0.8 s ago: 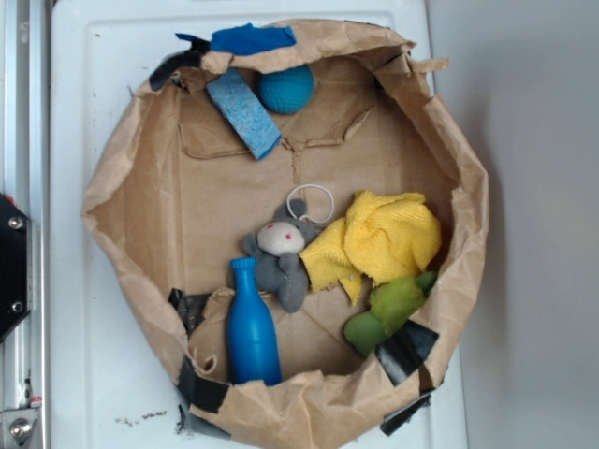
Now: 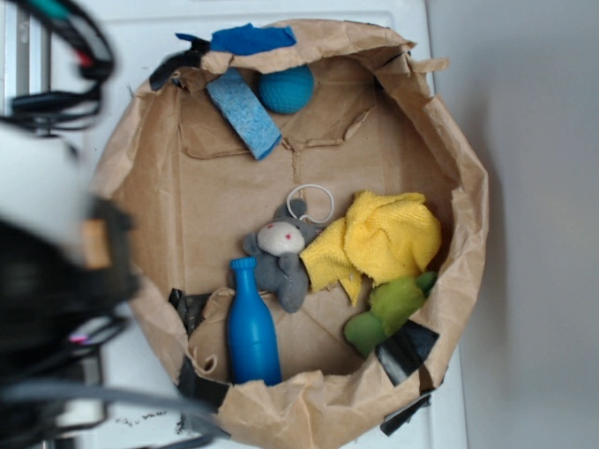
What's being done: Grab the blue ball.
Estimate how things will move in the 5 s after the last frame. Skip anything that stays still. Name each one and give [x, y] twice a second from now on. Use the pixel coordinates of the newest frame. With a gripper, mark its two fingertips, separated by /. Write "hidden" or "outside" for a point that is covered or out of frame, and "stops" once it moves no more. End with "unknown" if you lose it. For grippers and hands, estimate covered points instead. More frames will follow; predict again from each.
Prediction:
robot's right gripper: [47, 212]/[54, 359] [205, 157]/[242, 270] [207, 136]/[263, 231] [206, 135]/[262, 230] [216, 135]/[277, 223] [263, 162]/[335, 225] [276, 141]/[351, 187] [249, 126]/[326, 170] [235, 114]/[314, 155] [254, 104]/[328, 147] [252, 95]/[318, 145]

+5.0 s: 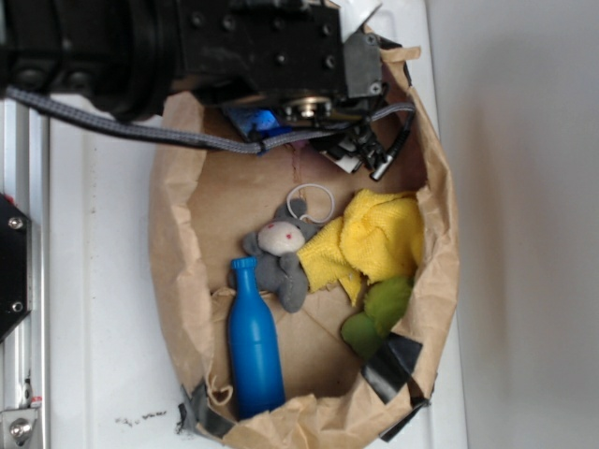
blue ball: hidden hidden hidden hidden hidden hidden [285, 87] [285, 87] hidden hidden [267, 111]
robot's right gripper: [252, 95]/[318, 145] [242, 78]/[306, 132] [230, 69]/[290, 128] [231, 68]/[290, 127] [231, 68]/[291, 127] [254, 53]/[311, 112] [261, 48]/[315, 109] [262, 49]/[311, 105] [265, 64]/[297, 102] [255, 74]/[283, 106] [245, 111]/[278, 148]

